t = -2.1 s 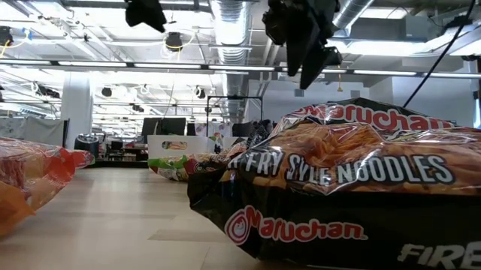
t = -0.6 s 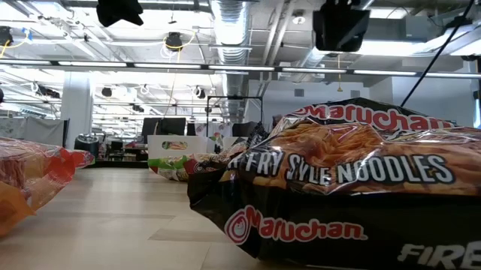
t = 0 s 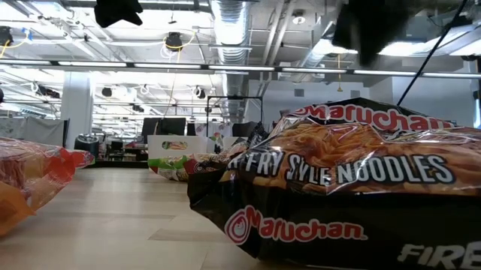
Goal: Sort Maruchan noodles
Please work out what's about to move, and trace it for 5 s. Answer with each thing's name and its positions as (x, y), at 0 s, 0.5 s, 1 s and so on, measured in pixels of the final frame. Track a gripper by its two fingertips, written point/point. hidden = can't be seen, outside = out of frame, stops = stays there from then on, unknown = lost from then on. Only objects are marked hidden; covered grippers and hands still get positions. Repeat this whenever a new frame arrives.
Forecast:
black Fire Noodle packet: (365, 139) (365, 139) (375, 143) (380, 127) (306, 92) (259, 78) (253, 92) (247, 92) (250, 102) (251, 113) (253, 123)
black Fire Noodle packet: (357, 195) (357, 195) (365, 187) (377, 195) (371, 188) (367, 184) stops
robot's left gripper: (142, 22)/(142, 12) (141, 23)/(142, 13) (139, 25)/(140, 15) (139, 28)/(140, 19) (138, 28)/(140, 19) (134, 31)/(136, 22) (134, 31)/(136, 22) (134, 35)/(137, 27) (136, 38)/(140, 32) (139, 42)/(143, 36) (140, 43)/(144, 37)
robot's right gripper: (394, 4)/(365, 65) (387, 111)/(362, 143) (396, 155)/(382, 173) (387, 122)/(387, 123) (297, 60)/(297, 61) (255, 64)/(255, 64) (253, 82)/(253, 82) (248, 84)/(248, 84) (250, 97)/(250, 96) (254, 113)/(254, 113) (254, 121)/(254, 121)

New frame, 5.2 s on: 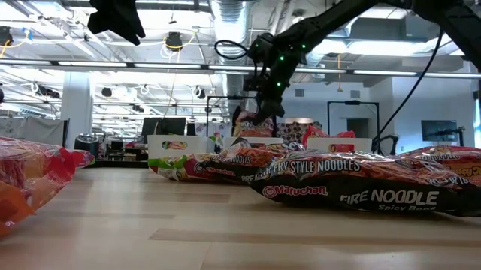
black Fire Noodle packet: (253, 127) (254, 130) (252, 148) stops
robot's left gripper: (140, 43)/(144, 37) (140, 43)/(144, 37) (140, 43)/(144, 37) (138, 44)/(142, 37) (136, 40)/(138, 31) (128, 23)/(125, 10) outside outside (38, 5)/outside (41, 35)/outside outside
robot's right gripper: (253, 124)/(253, 123) (254, 127)/(254, 125) (258, 125)/(257, 119) (275, 108)/(276, 107) (283, 92)/(288, 98) (288, 62)/(293, 73) (329, 18)/(334, 37) (350, 2)/(356, 23) outside/(368, 17) outside outside

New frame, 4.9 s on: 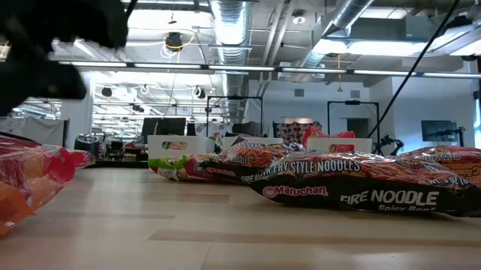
orange Saucy Noods packet: (26, 180) (26, 180) (28, 182) (31, 183) (34, 179) (47, 170) (77, 163) (103, 155) (109, 153) stops
robot's left gripper: outside outside outside outside outside outside (85, 103)/(85, 103) (121, 99)/(121, 99) (134, 98)/(134, 98) stops
robot's right gripper: outside outside outside outside outside outside/(401, 1) outside outside outside/(279, 28) (268, 67)/(266, 91) (229, 82)/(231, 106)

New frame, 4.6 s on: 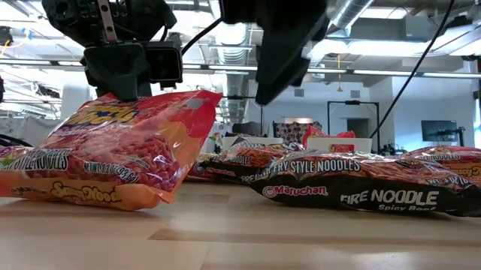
black Fire Noodle packet: (367, 184) (367, 184) (367, 184) (367, 184) (367, 184) (367, 184) (367, 184) (378, 183) (393, 180) stops
orange Saucy Noods packet: (111, 151) (111, 151) (112, 152) (116, 152) (129, 148) (159, 143) (170, 143) (195, 133) (248, 109) (293, 85) (317, 92)
robot's left gripper: (132, 96)/(132, 96) (132, 96)/(132, 96) (132, 96)/(132, 96) (133, 96)/(133, 96) (141, 93)/(141, 93) (160, 80)/(160, 80) (167, 87)/(167, 86) (185, 57)/(180, 33) (220, 43)/(216, 24) (243, 31)/(240, 16) (246, 39)/(245, 25)
robot's right gripper: (261, 76)/(260, 99) (216, 76)/(219, 101) (199, 63)/(206, 91) (187, 75)/(199, 108) (180, 70)/(197, 109) (193, 90)/(208, 117) (200, 101)/(202, 105) (209, 97)/(211, 100) (272, 53)/(272, 55) (309, 59)/(309, 61) (327, 77)/(327, 78)

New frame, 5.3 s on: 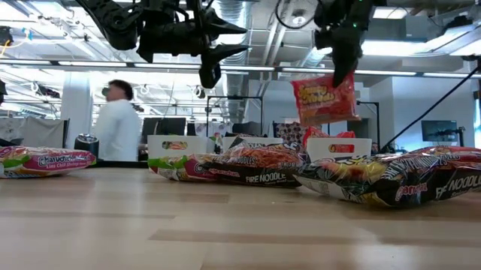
orange Saucy Noods packet: (325, 99) (331, 118) (328, 132) (328, 143) (332, 147) stops
robot's left gripper: (247, 45)/(246, 32) (247, 50)/(247, 37) (247, 50)/(247, 37) (245, 57)/(245, 44) (245, 58)/(245, 45) (242, 54)/(242, 41) (237, 34)/(235, 19) (204, 7)/outside (172, 13)/outside (190, 16)/outside (230, 50)/(228, 33)
robot's right gripper: (334, 87)/(334, 88) (336, 107)/(336, 107) (332, 118)/(332, 118) (333, 135)/(334, 135) (338, 132)/(340, 130) (340, 123)/(343, 121) (338, 98)/(341, 98) (341, 91)/(346, 92) (348, 75)/(357, 83) (368, 53)/(380, 66) (390, 37)/(401, 54)

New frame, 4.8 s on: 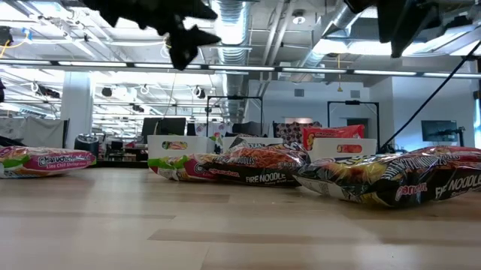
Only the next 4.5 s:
black Fire Noodle packet: (254, 165) (254, 165) (254, 165) (254, 165) (254, 165) (253, 165) (250, 164) (252, 163) (262, 159) (269, 155)
robot's left gripper: (220, 40)/(218, 21) (243, 77)/(241, 64) (257, 98)/(254, 87) (270, 118)/(269, 109) (269, 138)/(268, 130) (264, 157)/(263, 149) (258, 167)/(256, 161) (258, 159)/(258, 159) (259, 153)/(259, 153) (278, 123)/(278, 123)
robot's right gripper: (383, 41)/(395, 57) (390, 37)/(400, 54) (390, 39)/(399, 55) (388, 39)/(398, 55) (388, 39)/(398, 55) (388, 39)/(398, 55) (385, 41)/(395, 56) (380, 43)/(391, 57) (362, 50)/(375, 61) (348, 61)/(362, 67)

